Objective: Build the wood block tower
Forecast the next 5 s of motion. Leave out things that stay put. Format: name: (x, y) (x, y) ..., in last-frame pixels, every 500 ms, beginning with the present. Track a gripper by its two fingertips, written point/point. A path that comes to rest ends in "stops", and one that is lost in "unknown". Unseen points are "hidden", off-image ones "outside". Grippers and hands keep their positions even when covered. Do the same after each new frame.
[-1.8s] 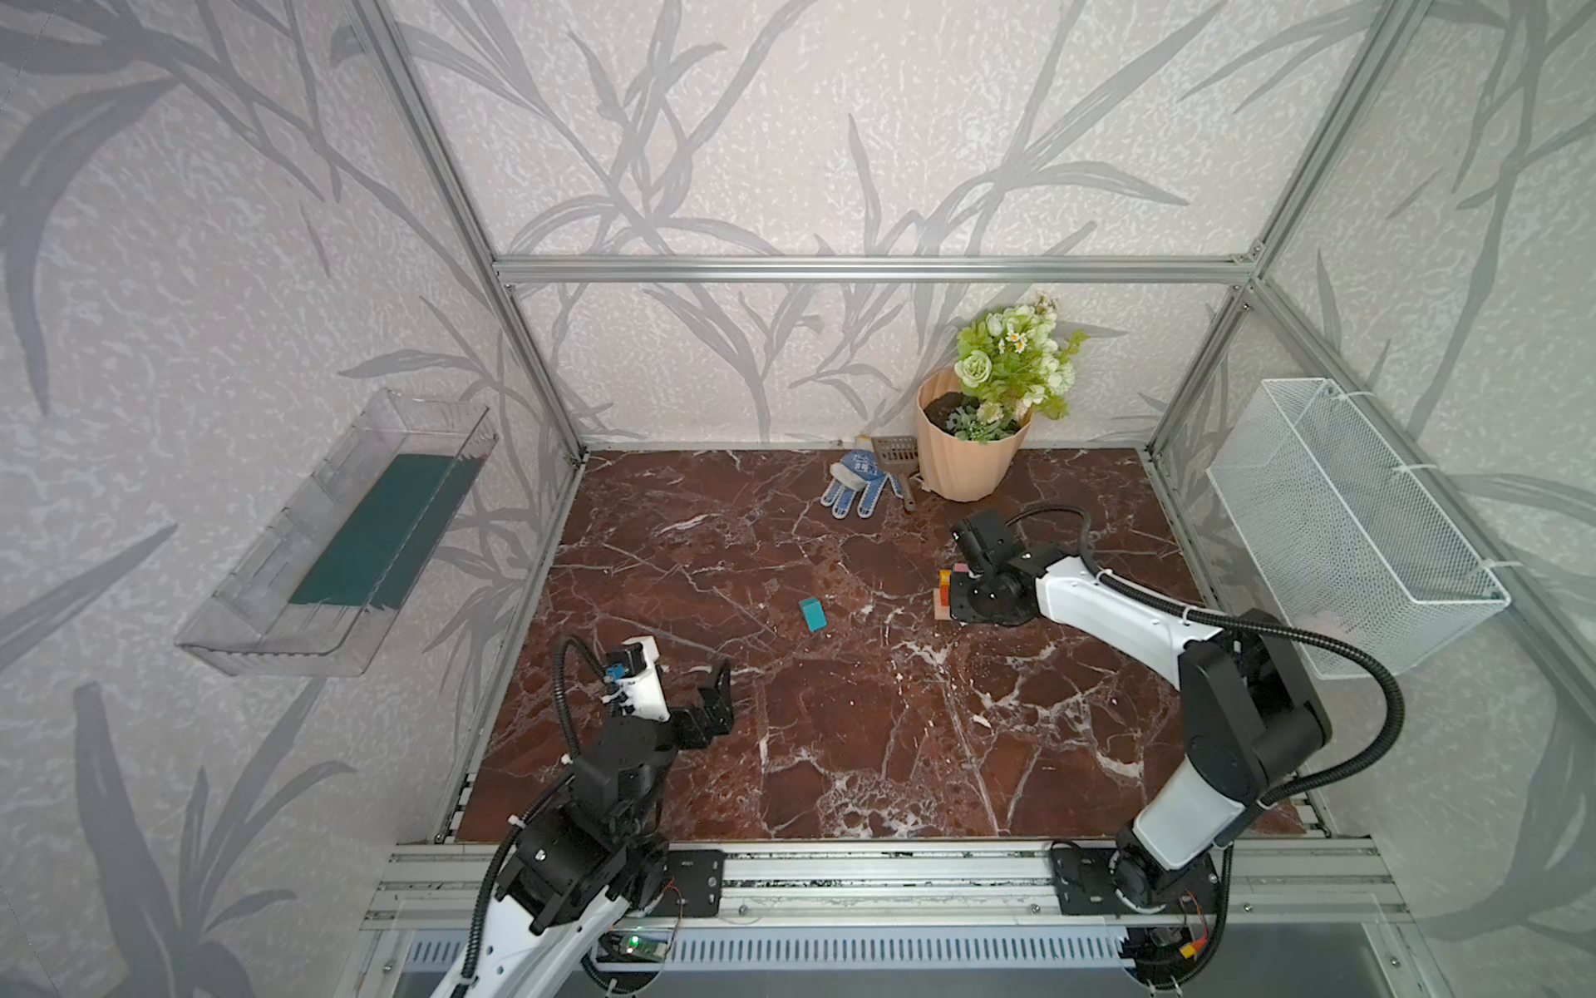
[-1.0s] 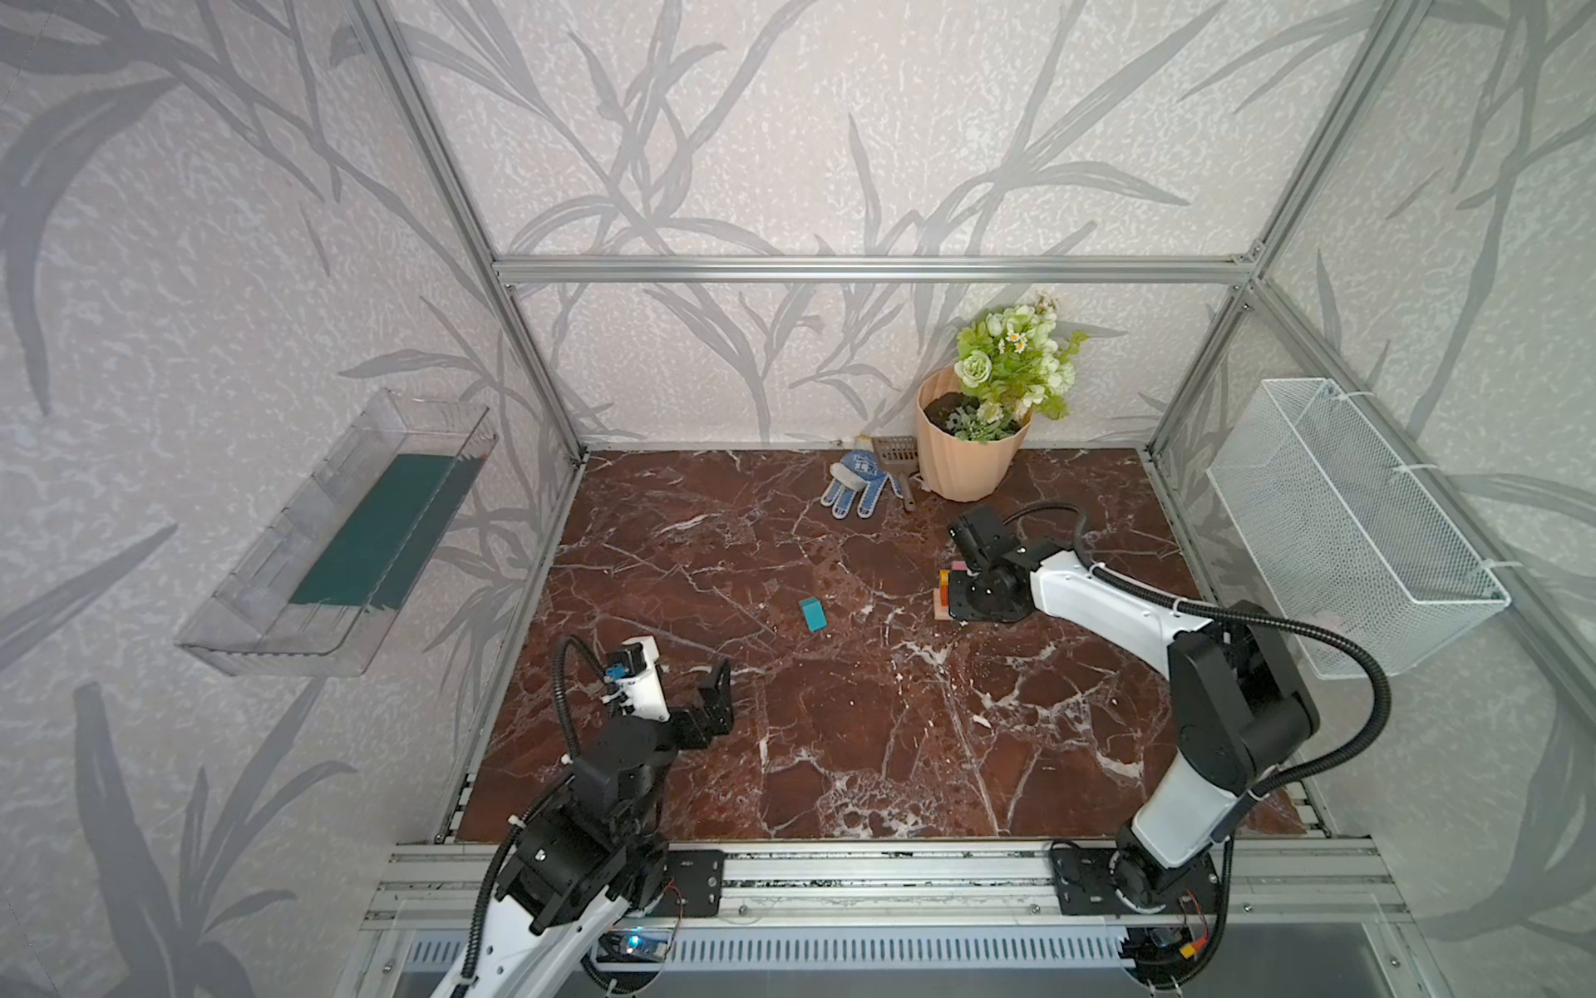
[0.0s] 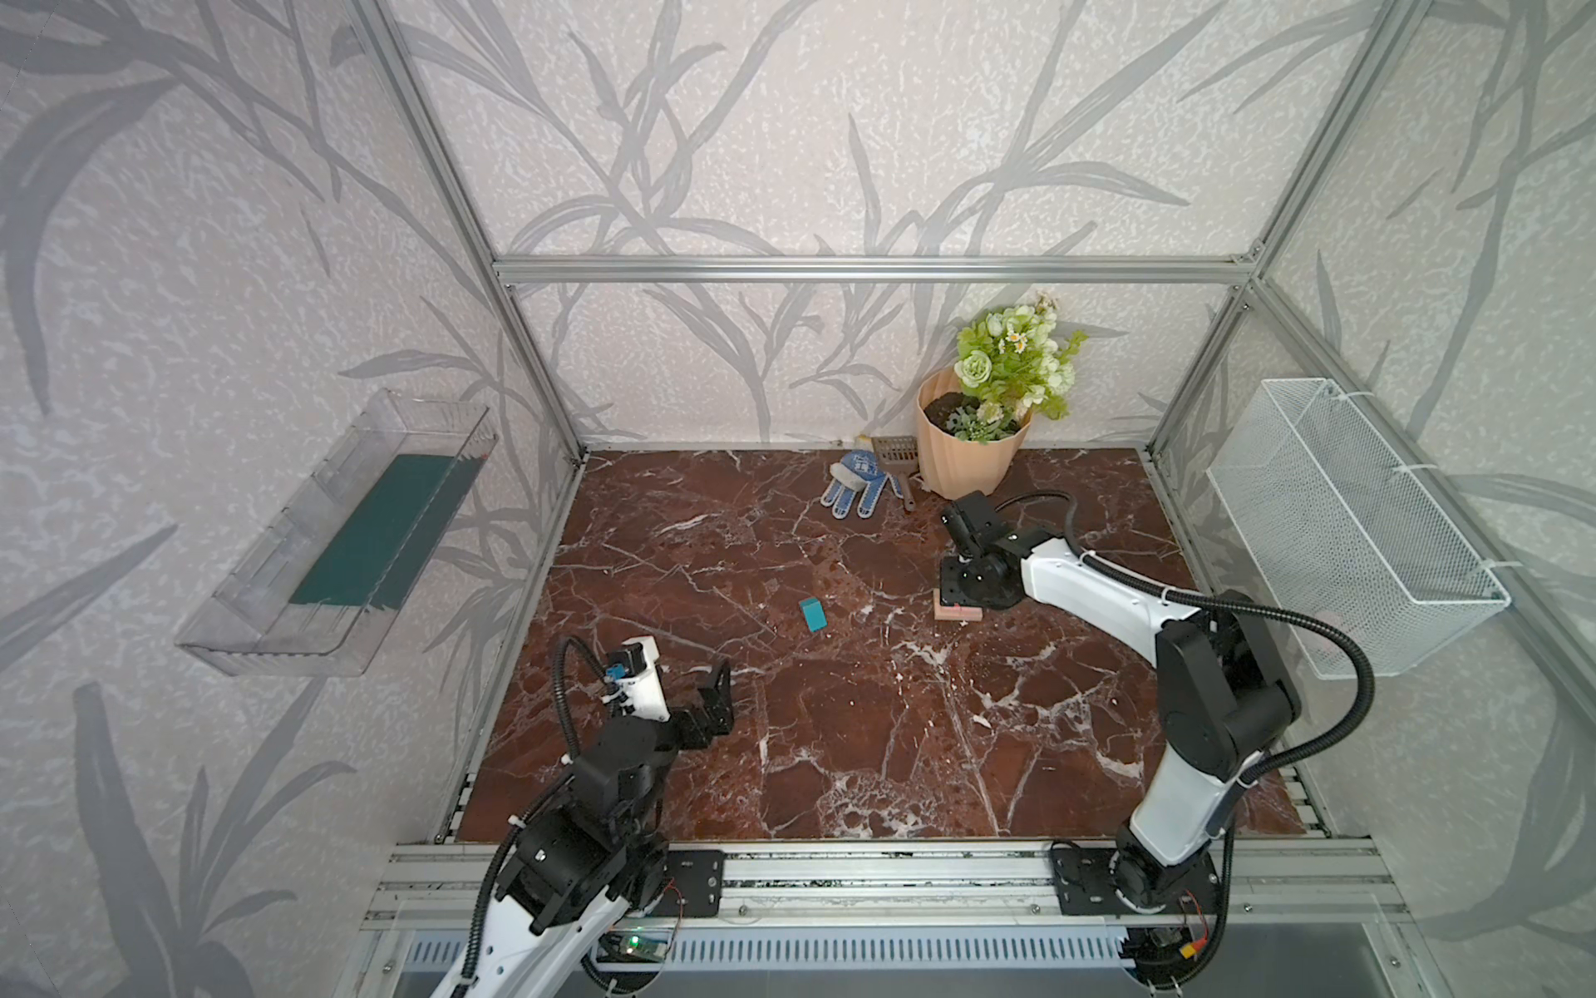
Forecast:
robot's right gripper: (946, 590)/(978, 593) (954, 594)/(978, 596) (956, 592)/(976, 593) (953, 593)/(980, 595) (948, 594)/(979, 595) (920, 581)/(957, 578) (813, 607)/(844, 597) (796, 618)/(822, 608) (800, 625)/(823, 614) (807, 613)/(836, 601) (788, 599)/(815, 587)

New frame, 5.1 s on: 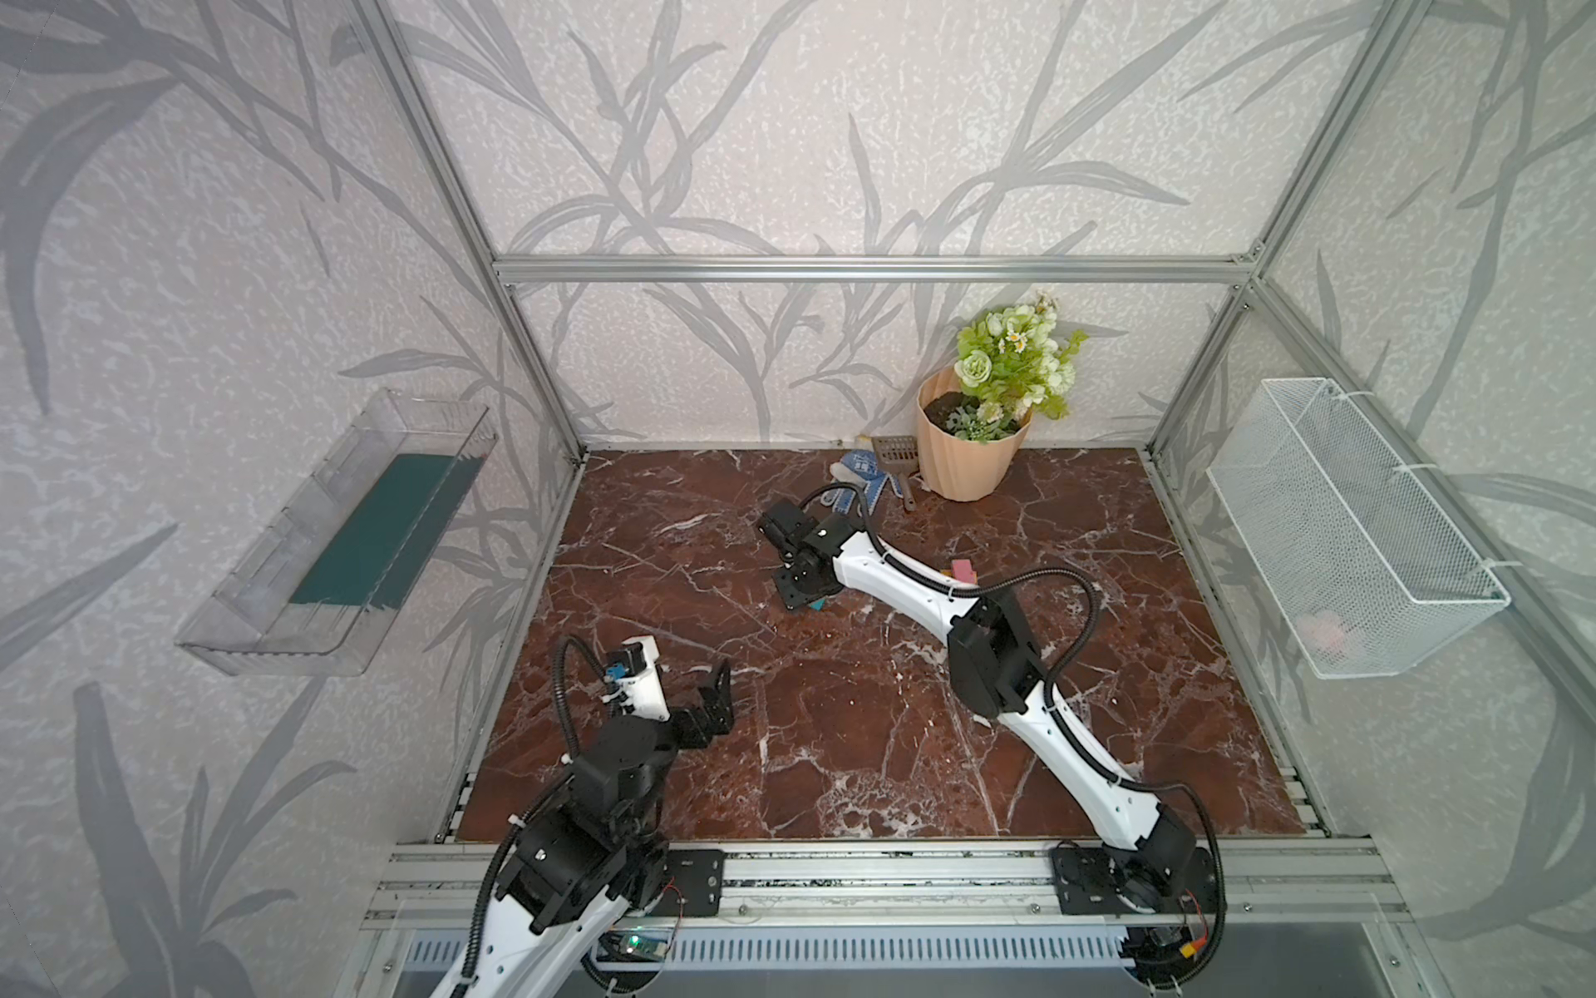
robot's right gripper: (789, 597)/(814, 586) (802, 600)/(820, 592) (813, 607)/(829, 601) (838, 613)/(854, 606) (900, 580)/(918, 576) (948, 579)/(968, 578) stops

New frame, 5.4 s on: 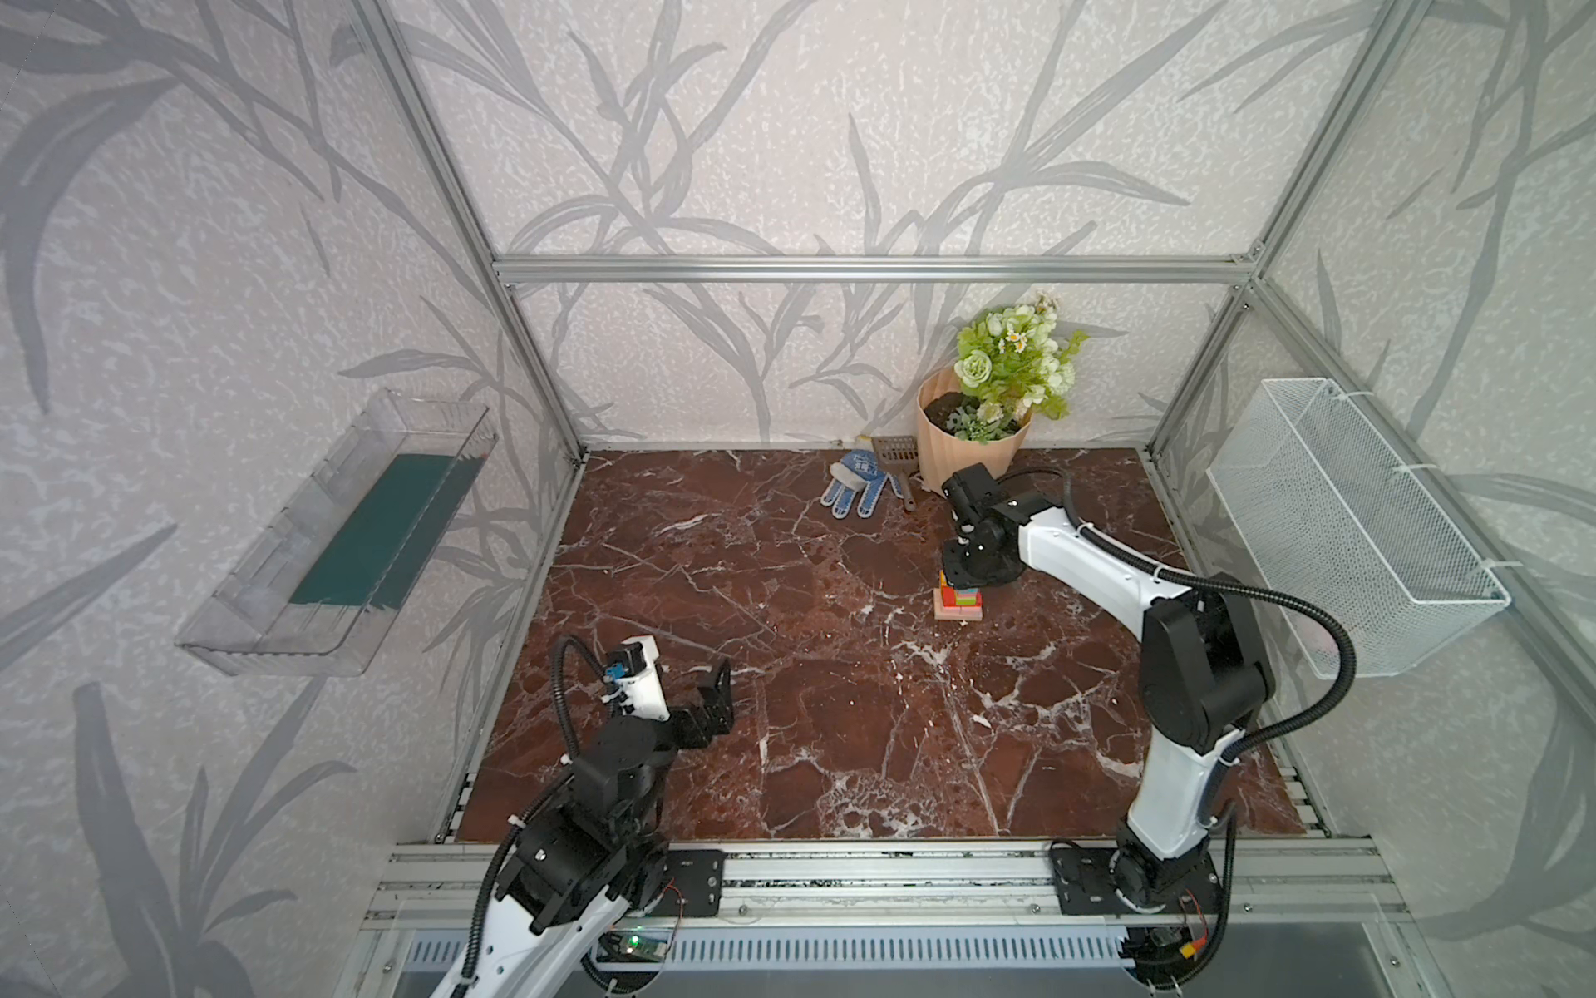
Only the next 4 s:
robot's left gripper: (662, 667)/(727, 662) (662, 667)/(727, 662) (660, 667)/(725, 661) (627, 651)/(696, 635) (589, 629)/(658, 610) (608, 590)/(672, 576) stops
robot's right gripper: (956, 578)/(974, 577) (949, 578)/(980, 576) (973, 564)/(1020, 564) (1014, 593)/(1075, 588) (1052, 600)/(1117, 602) (1032, 579)/(1090, 577) (1030, 585)/(1089, 583) (1028, 585)/(1088, 582) (1031, 570)/(1090, 567)

